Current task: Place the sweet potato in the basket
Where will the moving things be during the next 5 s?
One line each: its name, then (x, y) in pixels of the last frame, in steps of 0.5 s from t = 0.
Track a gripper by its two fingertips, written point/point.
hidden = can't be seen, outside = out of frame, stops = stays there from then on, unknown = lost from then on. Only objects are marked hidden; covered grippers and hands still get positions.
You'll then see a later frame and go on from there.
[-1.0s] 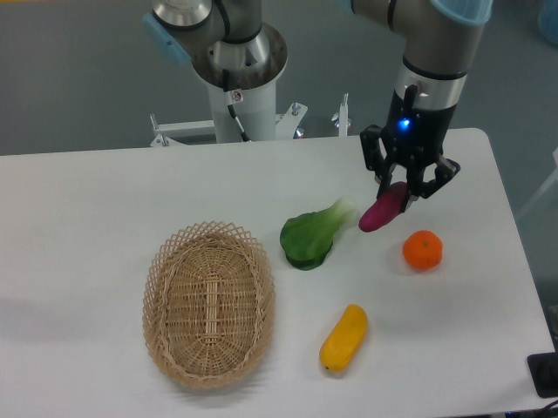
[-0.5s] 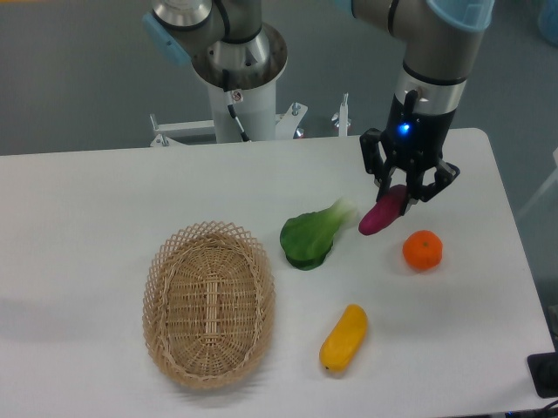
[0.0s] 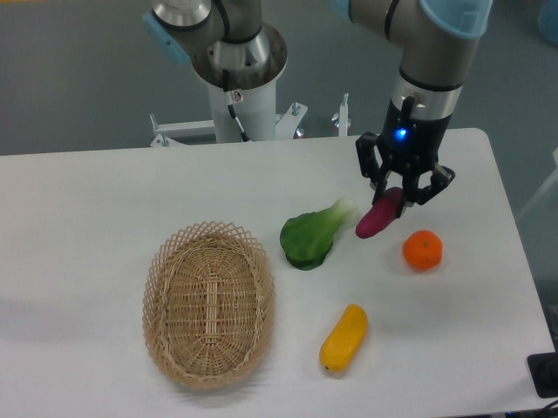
purple sweet potato: (380, 213) (330, 246) (262, 283) (229, 305) (212, 313) (202, 311) stops
gripper: (397, 211)/(380, 202) (346, 244)/(329, 237) (270, 275)/(254, 269) (244, 300)/(229, 294) (231, 308)/(216, 300) (214, 307)/(200, 299) (224, 313)/(187, 288) (245, 308)/(204, 287) (331, 269)/(280, 257) (366, 219)/(320, 194) (388, 186)/(345, 157)

